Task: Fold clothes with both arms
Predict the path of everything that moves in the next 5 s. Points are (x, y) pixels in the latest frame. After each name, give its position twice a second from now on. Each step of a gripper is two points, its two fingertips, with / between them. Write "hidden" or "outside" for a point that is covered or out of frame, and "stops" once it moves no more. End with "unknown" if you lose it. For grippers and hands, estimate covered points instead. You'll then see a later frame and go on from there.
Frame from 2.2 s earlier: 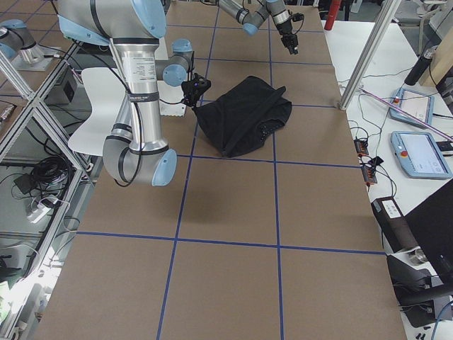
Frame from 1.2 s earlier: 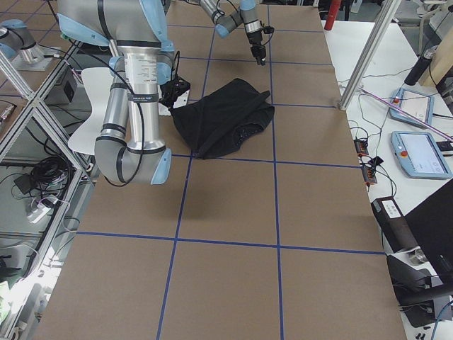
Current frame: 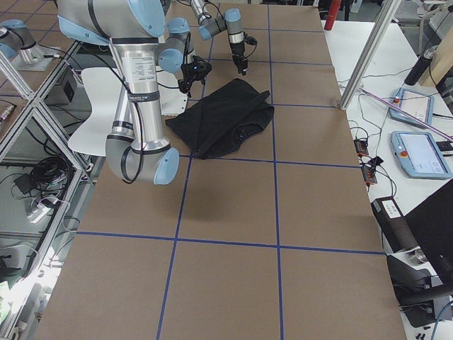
black t-shirt: (223, 119) (223, 119) (223, 119) (223, 119) (224, 119) (228, 117) (232, 116) (247, 110) (262, 103) (265, 103) (268, 103)
robot's left gripper: (240, 74)/(244, 76) (240, 75)/(243, 77) (239, 77)/(242, 79) (233, 80)/(237, 82) (232, 81)/(235, 83) (233, 82)/(234, 83) (245, 78)/(245, 78) (277, 76)/(277, 76) (306, 75)/(306, 75) (312, 71)/(315, 72) (296, 63)/(299, 65)
robot's right gripper: (202, 86)/(189, 97) (205, 86)/(192, 97) (205, 87)/(192, 98) (206, 87)/(193, 98) (206, 87)/(193, 98) (207, 88)/(194, 99) (208, 88)/(195, 99) (210, 88)/(197, 99) (214, 89)/(200, 101) (220, 91)/(208, 102) (220, 88)/(212, 99)

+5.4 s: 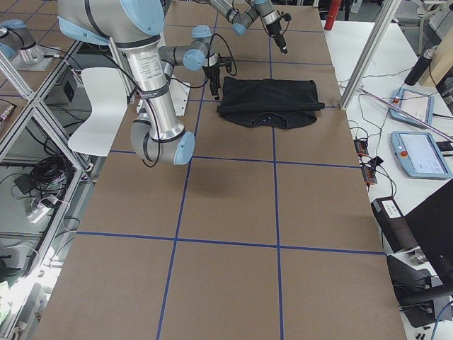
black t-shirt: (270, 103) (270, 103) (270, 103) (270, 103) (270, 103) (270, 103) (267, 104) (262, 105) (258, 106) stops
robot's right gripper: (219, 89)/(217, 99) (222, 98)/(227, 106) (222, 107)/(225, 111) (221, 105)/(225, 109) (220, 106)/(222, 110) (223, 108)/(223, 108) (217, 115)/(217, 115) (208, 116)/(208, 116) (213, 109)/(213, 117) (223, 104)/(224, 114) (222, 110)/(226, 116)

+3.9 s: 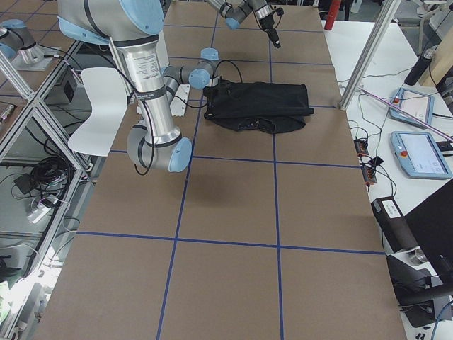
black t-shirt: (258, 106) (258, 106) (258, 106) (258, 106) (258, 106) (257, 106) (252, 109) (246, 111) stops
robot's right gripper: (210, 111)/(210, 117) (221, 105)/(222, 116) (223, 107)/(227, 115) (218, 112)/(222, 117) (217, 114)/(220, 118) (220, 116)/(220, 116) (218, 119)/(218, 119) (204, 123)/(204, 123) (209, 116)/(210, 124) (219, 113)/(221, 121) (222, 116)/(224, 123)

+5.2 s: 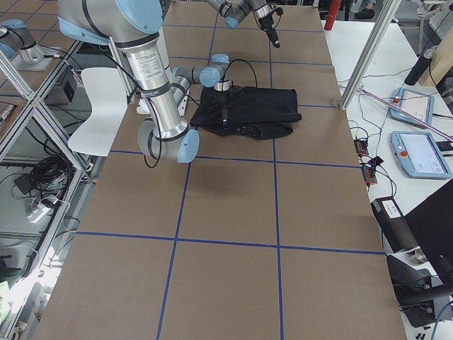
robot's right gripper: (222, 118)/(224, 125) (222, 122)/(224, 129) (222, 131)/(226, 138) (221, 130)/(225, 138) (228, 118)/(233, 124) (230, 120)/(235, 126) (236, 124)/(241, 129) (247, 126)/(253, 131) (256, 129)/(263, 135) (262, 114)/(268, 120) (264, 114)/(269, 120)

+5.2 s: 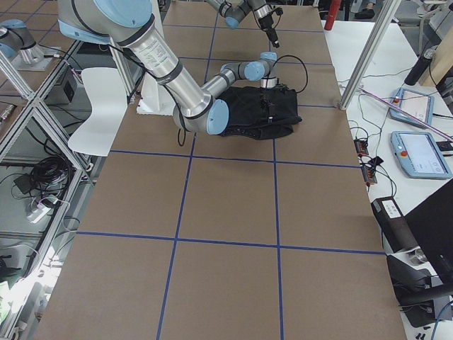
robot's right gripper: (263, 117)/(269, 123) (267, 124)/(273, 130) (269, 133)/(277, 140) (263, 119)/(263, 127) (241, 112)/(229, 120) (222, 115)/(208, 122) (212, 118)/(198, 124) (206, 120)/(194, 125) (207, 121)/(195, 126) (207, 122)/(196, 127) (203, 125)/(201, 125)

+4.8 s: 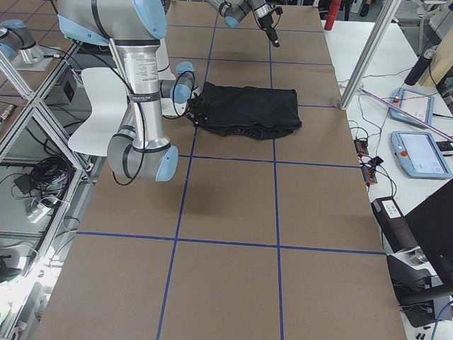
robot's left gripper: (275, 47)/(277, 48) (275, 47)/(277, 48) (270, 48)/(273, 48) (246, 60)/(251, 58) (220, 74)/(225, 73) (205, 82)/(210, 82) (203, 86)/(207, 87) (204, 87)/(206, 88) (202, 84)/(202, 84) (197, 81)/(198, 81) (224, 71)/(224, 71)
robot's right gripper: (205, 123)/(199, 126) (202, 124)/(201, 125) (202, 120)/(201, 121) (202, 120)/(201, 121) (201, 121)/(200, 121) (201, 122)/(200, 122) (201, 122)/(200, 122) (201, 123)/(200, 124) (201, 121)/(200, 121) (199, 113)/(198, 114) (224, 110)/(223, 111)

